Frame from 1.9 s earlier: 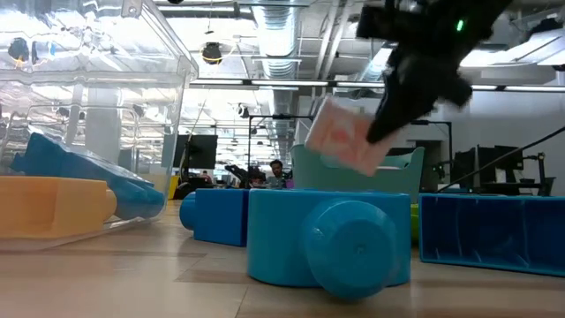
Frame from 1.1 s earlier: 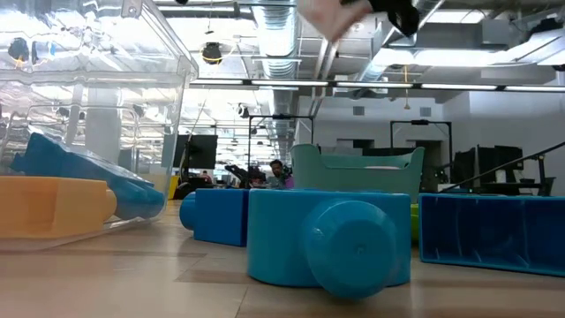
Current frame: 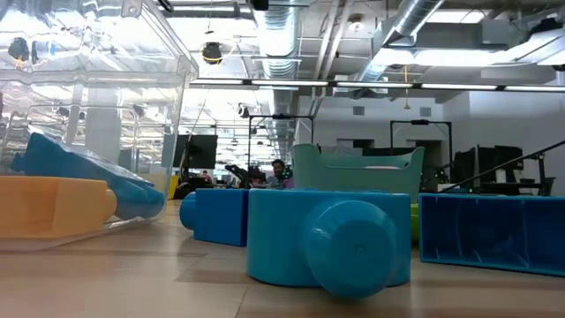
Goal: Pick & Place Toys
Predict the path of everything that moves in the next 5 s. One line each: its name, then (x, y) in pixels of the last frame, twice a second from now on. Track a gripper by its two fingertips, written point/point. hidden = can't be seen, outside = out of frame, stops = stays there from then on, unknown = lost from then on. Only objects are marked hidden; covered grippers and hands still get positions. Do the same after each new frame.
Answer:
pink and white packet: hidden hidden hidden hidden hidden hidden (165, 112) (161, 129) (152, 147) (146, 161) (144, 169)
robot's left gripper: outside outside outside outside (222, 9)/(226, 3) (160, 70)/(165, 66) (157, 106)/(160, 100) (159, 123)/(162, 118) (143, 145)/(146, 140) (137, 146)/(139, 141) (148, 149)/(148, 144)

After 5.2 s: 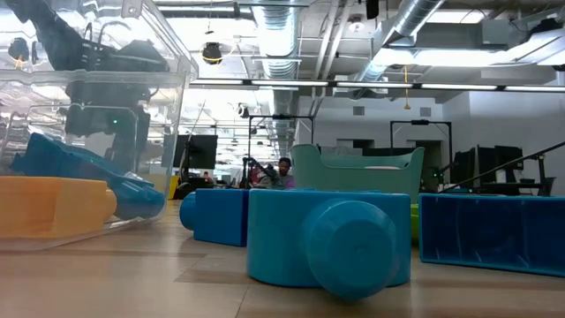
pink and white packet: (145, 172) (148, 177) (149, 179) (151, 181) (152, 183) hidden hidden hidden hidden hidden hidden
robot's left gripper: (145, 149)/(146, 144) (139, 159)/(141, 154) (137, 162)/(139, 157) (139, 164)/(143, 153) (153, 155)/(156, 139) (160, 122)/(164, 107) (176, 61)/(183, 42) (182, 5)/outside outside outside outside
robot's right gripper: outside outside outside outside outside outside outside/(319, 2) (333, 9)/(340, 42) (373, 90)/(379, 116) (330, 130)/(325, 136) (313, 197)/(311, 191)

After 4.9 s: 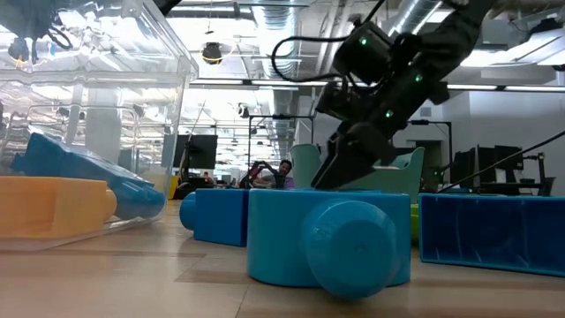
robot's left gripper: outside outside outside outside outside outside outside outside outside outside (208, 16)/outside
robot's right gripper: (314, 193)/(311, 188) (310, 198)/(310, 193) (317, 213)/(316, 207) (317, 212)/(319, 211) (313, 209)/(321, 213) (299, 197)/(318, 209) (295, 200)/(315, 211) (300, 212)/(316, 212) (306, 216)/(319, 214) (306, 192)/(313, 193) (303, 96)/(308, 99)

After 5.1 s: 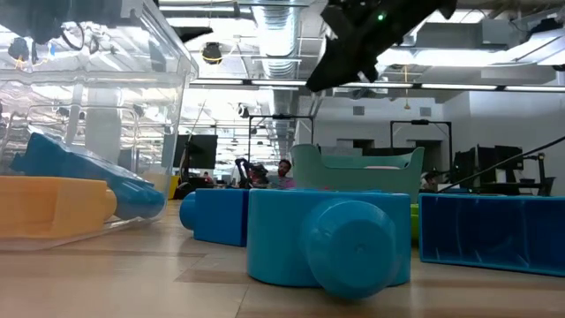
red toy block: hidden hidden hidden hidden hidden hidden hidden hidden (304, 110) (299, 39) hidden
robot's left gripper: (214, 27)/outside (219, 27)/outside (218, 20)/outside (218, 18)/outside (218, 16)/outside (218, 16)/outside (218, 13)/outside (218, 13)/outside (220, 19)/outside (221, 16)/outside outside
robot's right gripper: (306, 88)/(310, 90) (320, 114)/(324, 116) (308, 170)/(332, 184) (314, 190)/(340, 200) (325, 197)/(348, 204) (326, 197)/(339, 200) (327, 196)/(334, 198) (325, 197)/(331, 199) (309, 101)/(314, 108) outside outside

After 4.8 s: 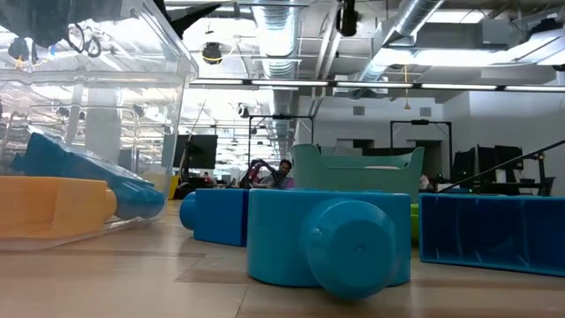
robot's left gripper: (222, 2)/outside outside outside outside outside outside outside outside outside outside outside

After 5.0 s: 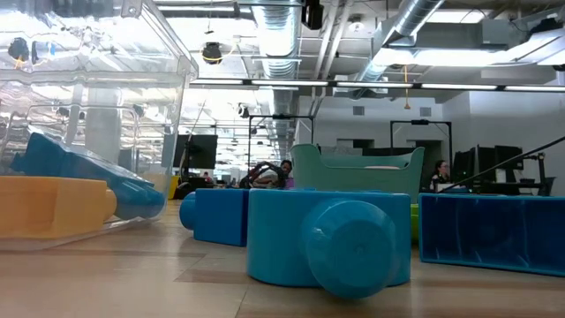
red toy block: hidden (35, 46) (28, 78) (38, 99) (47, 121) (55, 139) stops
robot's left gripper: outside (28, 58)/(31, 40) (22, 90)/(37, 83) (29, 93)/(49, 84) (43, 91)/(66, 73) outside outside outside outside stops
robot's right gripper: outside outside outside outside outside outside (294, 55)/(307, 77) (283, 87)/(299, 110) (282, 158)/(309, 176) (283, 191)/(309, 200) (275, 202)/(302, 207)

